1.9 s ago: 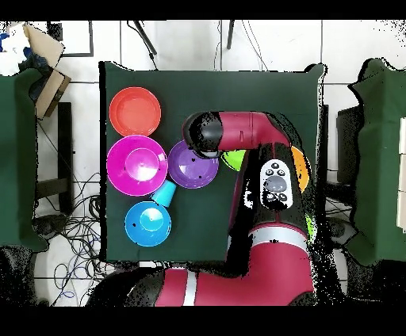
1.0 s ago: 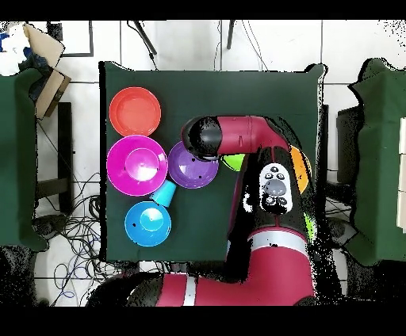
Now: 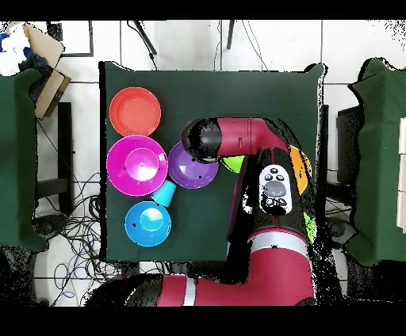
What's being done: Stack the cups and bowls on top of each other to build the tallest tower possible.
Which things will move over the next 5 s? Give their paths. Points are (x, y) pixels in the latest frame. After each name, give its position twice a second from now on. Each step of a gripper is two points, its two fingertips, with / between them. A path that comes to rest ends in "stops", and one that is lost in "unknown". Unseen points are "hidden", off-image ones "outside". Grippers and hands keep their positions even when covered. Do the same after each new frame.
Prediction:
gripper: (222, 138)/(222, 138) (222, 139)/(222, 139) (222, 139)/(222, 139) (221, 138)/(221, 138) (221, 136)/(221, 136) (221, 135)/(221, 135) (218, 135)/(221, 136) (213, 133)/(225, 137) (212, 137)/(224, 141) (212, 138)/(224, 142) (210, 133)/(223, 137)

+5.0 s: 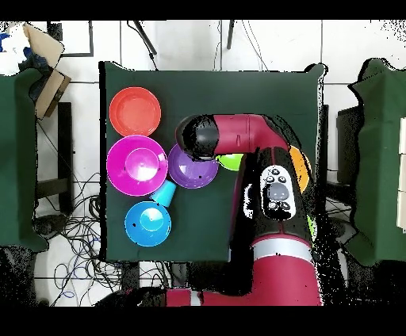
gripper: (210, 133)/(223, 136) (203, 131)/(216, 134) (184, 142)/(197, 146) (162, 148)/(174, 154) (171, 142)/(183, 149) (182, 133)/(194, 142) (180, 133)/(190, 144) (186, 131)/(195, 143) (198, 130)/(207, 141) (204, 140)/(212, 150) (204, 139)/(211, 149)

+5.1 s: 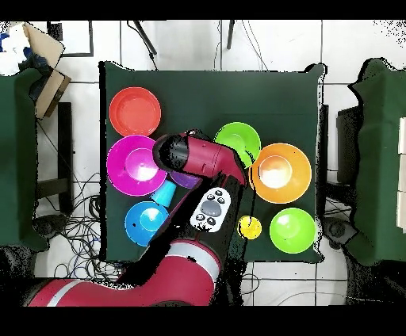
gripper: (204, 138)/(211, 148) (202, 131)/(210, 142) (201, 123)/(208, 134) (198, 121)/(205, 132) (196, 126)/(203, 136) (191, 126)/(198, 136) (188, 131)/(194, 140) (187, 140)/(194, 149) (185, 144)/(192, 153) stops

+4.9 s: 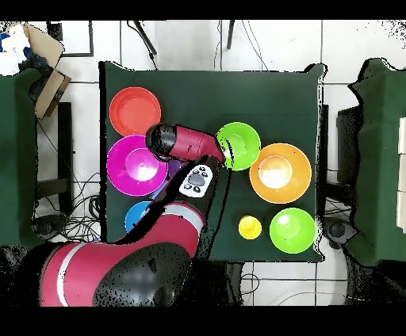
purple bowl: (193, 164) (193, 164) (191, 163) (186, 164) (183, 165) (197, 152) (217, 134) (235, 127) (238, 130) (233, 134) (232, 138)
gripper: (185, 144)/(191, 153) (187, 148)/(188, 149) (184, 143)/(184, 143) (175, 145)/(175, 145) (171, 147)/(171, 147) (188, 136)/(188, 136) (212, 110)/(212, 110) (238, 91)/(238, 91) (233, 99)/(233, 99) (227, 107)/(227, 107) (225, 112)/(225, 112)

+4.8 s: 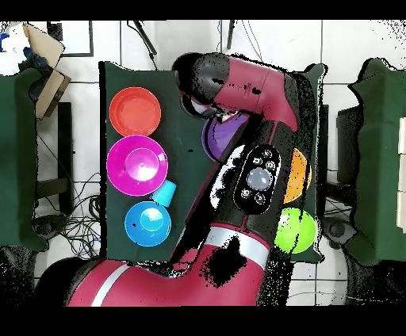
purple bowl: (232, 136) (232, 141) (232, 142) (232, 143) (231, 145) hidden hidden hidden (232, 146) stops
gripper: (226, 110)/(226, 110) (225, 117)/(225, 117) (224, 119)/(224, 119) (222, 120)/(222, 120) (220, 129)/(220, 129) (224, 134)/(224, 134) (226, 131)/(228, 133) (225, 126)/(233, 135) (229, 116)/(237, 126) (231, 109)/(240, 120) (230, 109)/(239, 119)

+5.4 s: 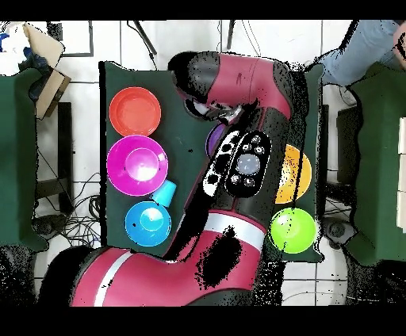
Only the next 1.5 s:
gripper: (230, 109)/(239, 120) (229, 112)/(237, 122) (228, 120)/(236, 130) (230, 123)/(238, 134)

